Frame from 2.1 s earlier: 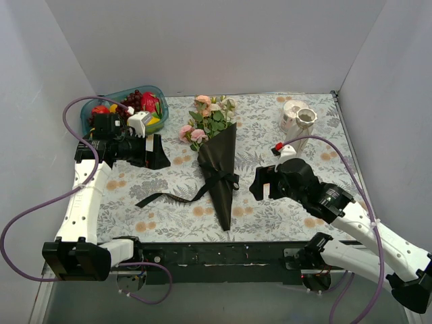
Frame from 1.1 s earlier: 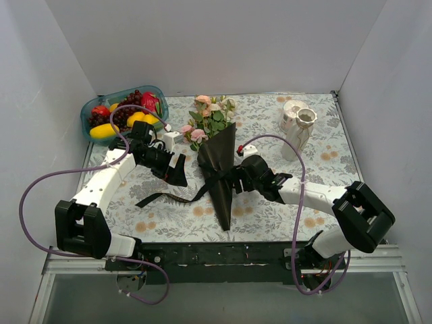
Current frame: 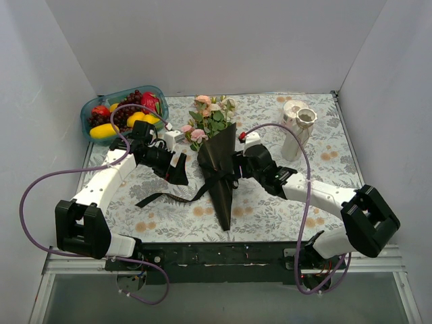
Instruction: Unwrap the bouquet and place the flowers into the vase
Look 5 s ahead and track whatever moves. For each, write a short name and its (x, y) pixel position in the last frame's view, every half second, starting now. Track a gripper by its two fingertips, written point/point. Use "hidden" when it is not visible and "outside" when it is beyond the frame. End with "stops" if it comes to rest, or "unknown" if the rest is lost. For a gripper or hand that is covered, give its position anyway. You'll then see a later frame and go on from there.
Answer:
black ribbon: (196, 189) (196, 189) (196, 189) (198, 187) (199, 185) (201, 183) (203, 183) (205, 180) (205, 175) (204, 185) (211, 186)
robot's left gripper: (175, 175)/(188, 184) (176, 176)/(189, 184) (176, 176)/(189, 185) (176, 179)/(189, 187) (176, 179)/(189, 187) (191, 189)/(202, 202) (197, 186)/(201, 190) (202, 192)/(202, 192) (180, 163)/(180, 163) (128, 146)/(128, 146) (121, 131)/(143, 137)
robot's right gripper: (234, 167)/(251, 162) (227, 173)/(244, 174) (226, 179)/(236, 182) (230, 168)/(234, 169) (226, 158)/(228, 158) (235, 162)/(235, 162) (240, 163)/(240, 163) (243, 164)/(243, 164) (260, 162)/(260, 162) (300, 170)/(301, 170) (310, 164)/(337, 174)

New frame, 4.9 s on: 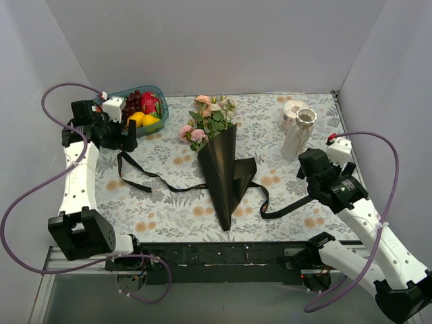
robot's left gripper: (116, 140)/(138, 144) (186, 139)/(197, 149) (199, 152)/(204, 161) (202, 154)/(207, 163) (200, 152)/(206, 162) (197, 149)/(202, 158) (199, 150)/(203, 158) (203, 158)/(204, 160) (209, 139)/(209, 139) (202, 146)/(205, 151) (200, 155)/(202, 159)
robot's right gripper: (310, 169)/(336, 179) (300, 145)/(328, 151) (291, 150)/(316, 151) (290, 151)/(310, 151) (289, 153)/(307, 153) (290, 155)/(305, 155) (290, 155)/(303, 154) stops

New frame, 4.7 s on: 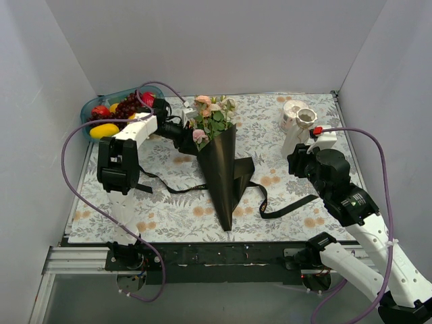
black wrapping paper: (225, 173) (224, 173) (222, 172) (221, 169) (221, 169) (222, 170) (225, 170) (228, 170) (232, 171) (242, 176) (253, 181)
robot's left gripper: (198, 150)/(200, 154) (201, 157)/(202, 160) (202, 158)/(202, 158) (208, 146)/(208, 146) (219, 131)/(219, 139) (199, 149)/(204, 155) (196, 153)/(198, 157) (199, 159)/(200, 161) (226, 145)/(225, 153) (255, 148)/(250, 154) (266, 144)/(262, 150)
robot's right gripper: (288, 156)/(301, 155) (288, 158)/(299, 157) (289, 158)/(296, 158) (288, 158)/(296, 158) (287, 158)/(297, 158) (285, 158)/(298, 158) (285, 159)/(297, 158) (286, 158)/(297, 158) (285, 157)/(300, 157) (288, 152)/(308, 151) (298, 142)/(321, 142)

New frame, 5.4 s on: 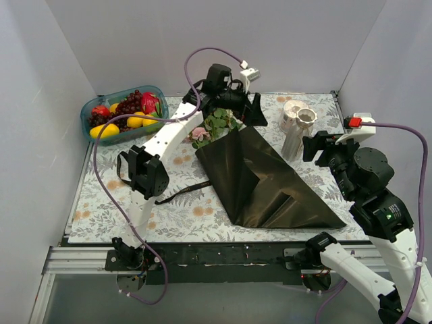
black wrapping paper: (261, 184) (257, 186) (247, 188) (247, 188) (247, 188) (247, 188) (248, 189) (246, 191) (243, 196) (241, 210) (236, 215)
robot's left gripper: (258, 115)/(269, 125) (248, 151)/(259, 164) (221, 142)/(235, 154) (213, 170)/(225, 180) (222, 180)/(226, 186) (222, 180)/(223, 183) (221, 186)/(221, 186) (202, 213)/(202, 213) (193, 213)/(182, 232) (196, 173)/(193, 202) (183, 156)/(196, 170)
robot's right gripper: (303, 137)/(327, 136) (302, 142)/(325, 142) (300, 149)/(323, 148) (299, 151)/(322, 150) (298, 151)/(320, 150) (298, 151)/(320, 150) (299, 149)/(322, 148) (296, 148)/(318, 147) (281, 154)/(301, 152) (264, 149)/(289, 145) (233, 142)/(252, 137)

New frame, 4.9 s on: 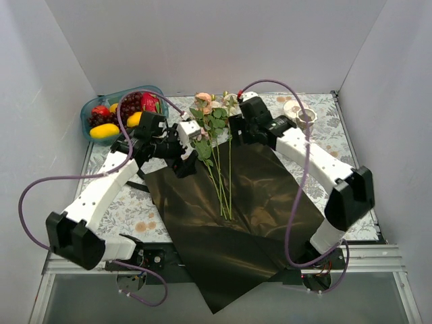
cream rose stem with two large blooms: (215, 140) (215, 140) (214, 141) (216, 131) (231, 75) (272, 30) (302, 29) (315, 36) (311, 49) (287, 74) (283, 93)
robot's left gripper: (187, 154)/(197, 172) (180, 164)/(193, 175) (177, 165)/(191, 176) (173, 164)/(188, 176) (173, 164)/(188, 176) (173, 162)/(188, 174) (175, 161)/(190, 173) (176, 161)/(190, 172) (175, 158)/(190, 170) stops
robot's right gripper: (237, 140)/(258, 134) (219, 150)/(231, 146) (214, 153)/(224, 150) (218, 152)/(218, 151) (212, 115)/(212, 115) (269, 44)/(269, 44) (326, 39)/(326, 39) (324, 53)/(324, 53) (308, 63)/(336, 64) (292, 79)/(322, 76) (233, 131)/(255, 116)

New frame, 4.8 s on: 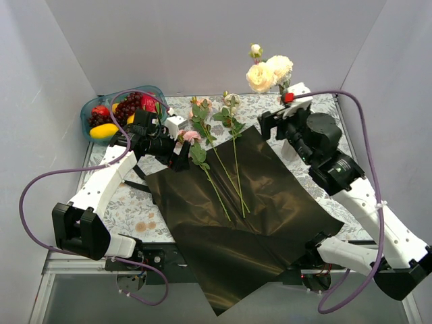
white rose stem with small bud: (234, 139) (234, 139) (234, 139) (235, 139) (237, 138) (238, 137) (238, 137) (238, 137) (238, 137) (236, 137) (226, 125)
robot's left gripper: (175, 156)/(190, 167) (173, 154)/(189, 165) (171, 157)/(188, 168) (169, 160)/(186, 171) (169, 162)/(185, 173) (168, 161)/(184, 173) stops
robot's right gripper: (258, 118)/(284, 107) (219, 161)/(238, 146) (227, 151)/(244, 145) (226, 144)/(236, 141) (227, 143)/(238, 140) (230, 141)/(235, 139) (228, 133)/(238, 130) (231, 137)/(241, 134) (235, 142)/(244, 140) (237, 141)/(238, 140) (234, 136)/(234, 136)

